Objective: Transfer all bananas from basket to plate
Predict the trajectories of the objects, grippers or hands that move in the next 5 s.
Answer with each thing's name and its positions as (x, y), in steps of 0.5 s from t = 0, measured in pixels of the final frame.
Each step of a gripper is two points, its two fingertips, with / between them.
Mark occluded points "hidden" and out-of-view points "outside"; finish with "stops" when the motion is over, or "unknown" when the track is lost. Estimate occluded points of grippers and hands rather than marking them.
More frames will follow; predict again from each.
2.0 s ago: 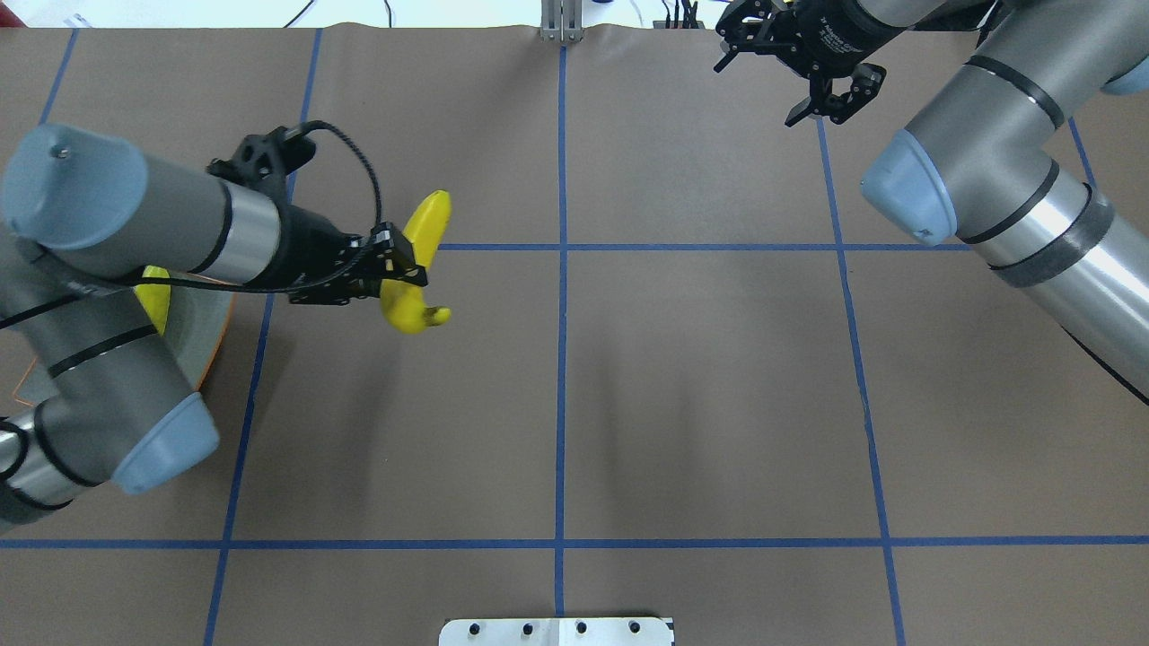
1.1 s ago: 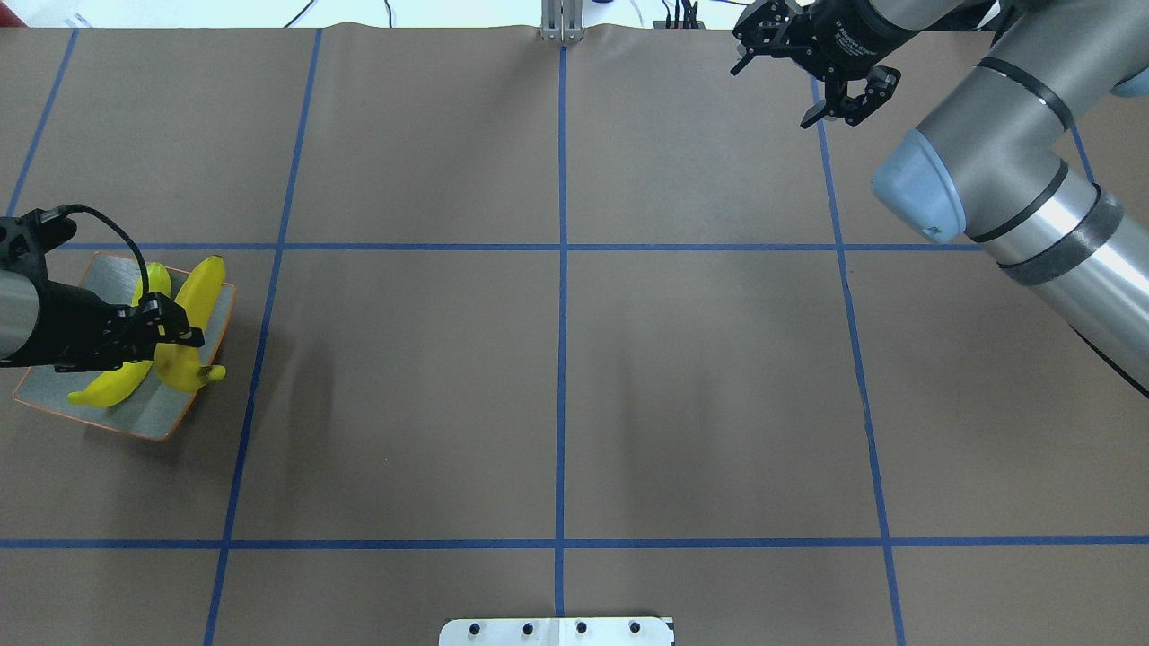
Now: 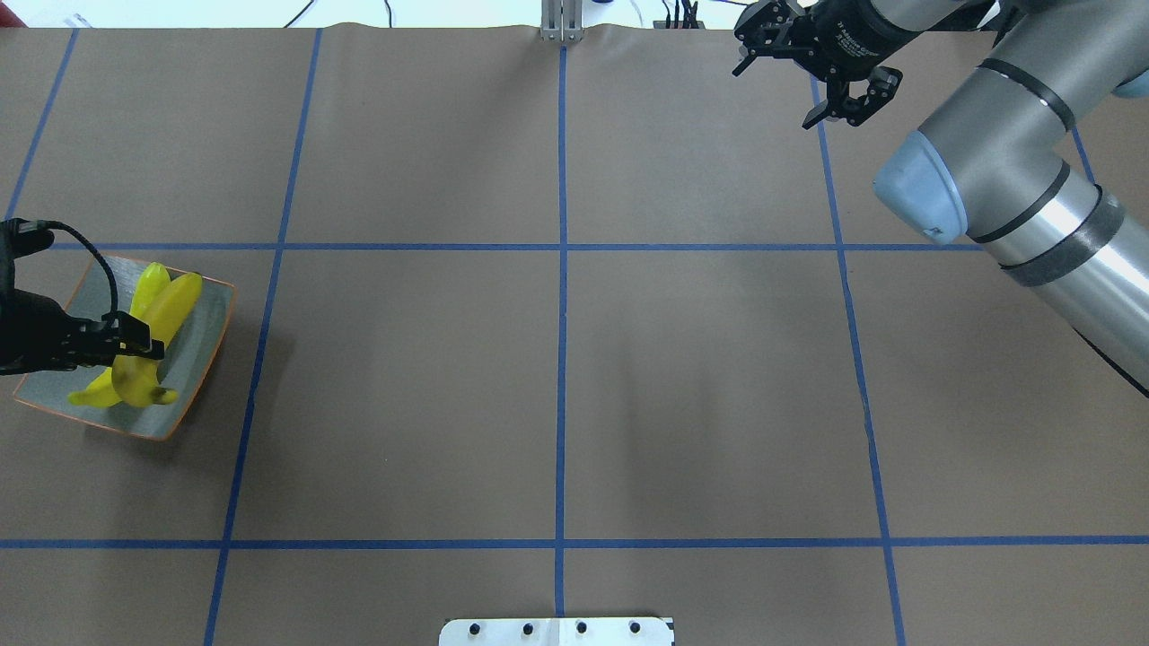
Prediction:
robot's left gripper: (132, 358)/(161, 351) (106, 355)/(166, 339) (113, 273)/(174, 249) (151, 219)/(213, 191) (174, 204)/(236, 177) (186, 199)/(247, 171) (192, 201)/(253, 174) stops
robot's right gripper: (739, 73)/(803, 120) (749, 67)/(813, 115) (839, 59)/(904, 101) (995, 92)/(1064, 116) (1147, 145)/outside outside outside outside outside outside outside

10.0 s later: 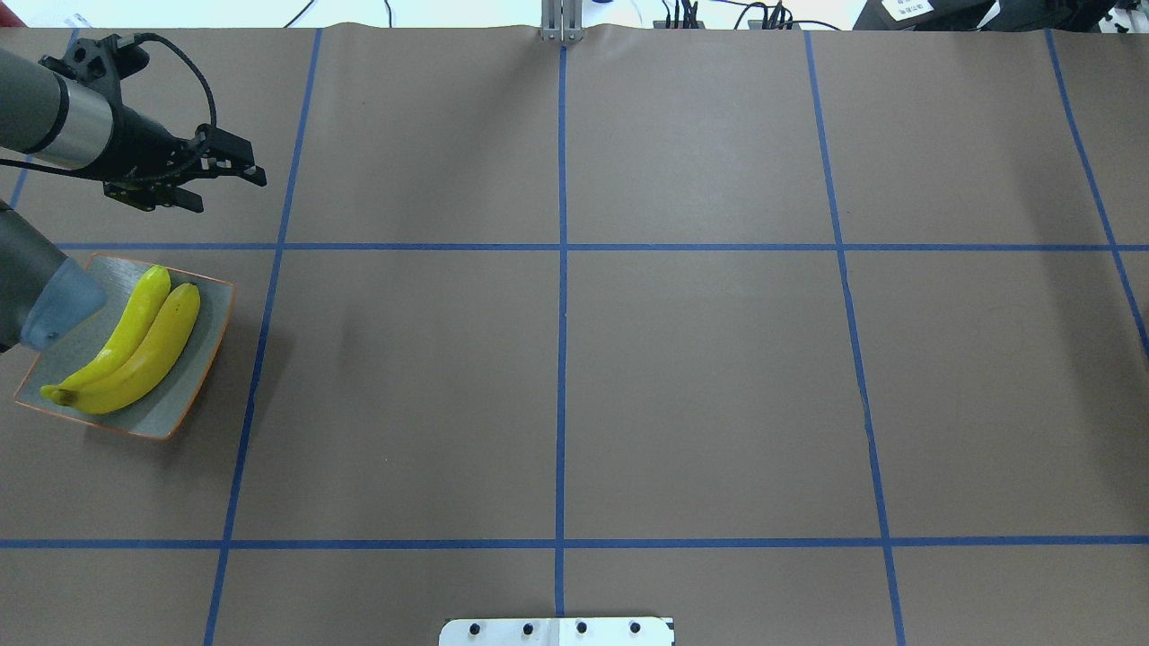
long yellow banana: hidden hidden (1132, 91) (813, 130) (670, 178) (634, 205) (605, 212) (577, 217) (581, 221) (585, 228) (588, 234)
robot's left gripper: (204, 203)/(262, 180) (206, 206)/(264, 183) (216, 208)/(274, 183) (294, 196)/(350, 164) (369, 180)/(426, 138) (443, 215)/(502, 178) (506, 251)/(568, 215) (530, 257)/(594, 221) stops
robot's right gripper: outside outside (1030, 31)/(1059, 39) (812, 54)/(838, 67) (679, 108)/(702, 123) (641, 133)/(666, 147) (605, 133)/(630, 149) (582, 139)/(607, 155) (580, 140)/(605, 157) (584, 147)/(609, 164) (584, 152)/(610, 169)

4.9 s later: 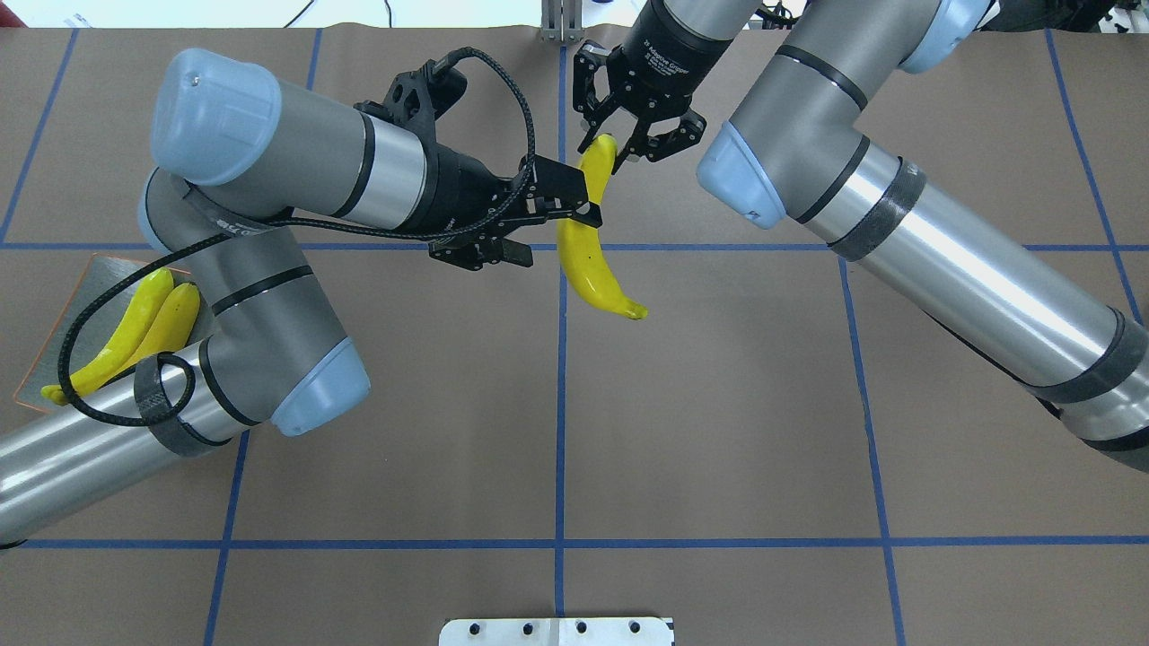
long yellow banana: (589, 233) (586, 235) (584, 235) (583, 235) (582, 235) (581, 235) (569, 236) (489, 256) (332, 288) (195, 320) (136, 351)
robot's left gripper: (533, 254)/(596, 218) (537, 255)/(600, 220) (537, 256)/(601, 221) (543, 262)/(604, 229) (566, 261)/(599, 244) (567, 261)/(596, 246) (565, 262)/(594, 247) (497, 278)/(524, 264) (340, 307)/(364, 293) (171, 335)/(189, 331) (123, 374)/(137, 372)
robot's right gripper: (585, 151)/(610, 168) (581, 152)/(606, 169) (574, 150)/(600, 167) (572, 151)/(598, 168) (571, 151)/(597, 168) (562, 149)/(593, 170) (546, 124)/(619, 172) (615, 90)/(684, 141) (675, 97)/(740, 143) stops

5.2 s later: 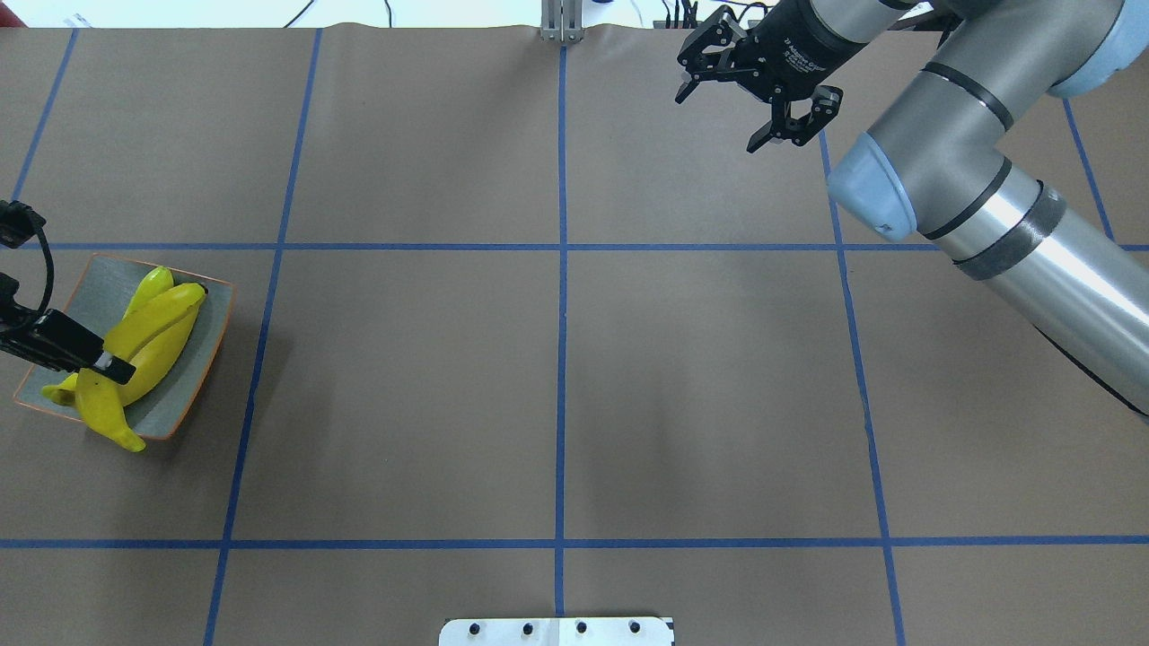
long yellow banana: (131, 361) (129, 370) (119, 423) stops
robot's left gripper: (120, 379)/(133, 377) (120, 382)/(134, 379) (110, 381)/(136, 373) (107, 378)/(137, 368) (144, 337)/(179, 318) (206, 239)/(247, 206) (230, 181)/(272, 145) (240, 180)/(283, 144) (250, 184)/(293, 149) stops
robot's right gripper: (681, 101)/(746, 145) (681, 104)/(746, 148) (682, 105)/(747, 148) (682, 104)/(747, 148) (693, 93)/(757, 138) (762, 82)/(825, 126) (945, 107)/(1012, 131) outside outside outside outside

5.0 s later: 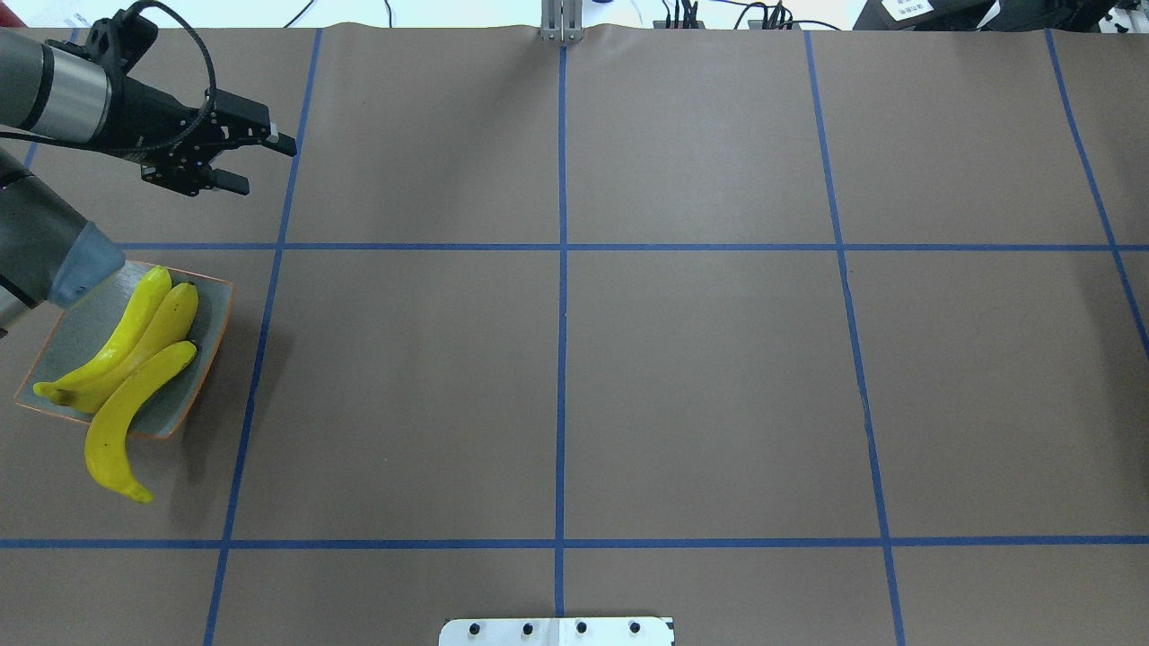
curved yellow banana: hidden hidden hidden hidden hidden hidden (1015, 126) (823, 127) (713, 146) (637, 172) (574, 194)
robot's left gripper: (251, 185)/(294, 151) (250, 187)/(293, 152) (249, 188)/(292, 154) (249, 188)/(292, 154) (248, 188)/(292, 155) (258, 192)/(302, 162) (283, 188)/(328, 158) (352, 184)/(397, 146) (443, 190)/(485, 132) (498, 208)/(540, 147) (523, 227)/(565, 168)
robot's right gripper: outside outside outside outside outside outside (977, 74)/(1004, 84) (798, 81)/(824, 96) (670, 109)/(696, 127) (595, 138)/(620, 157) (578, 148)/(604, 167)

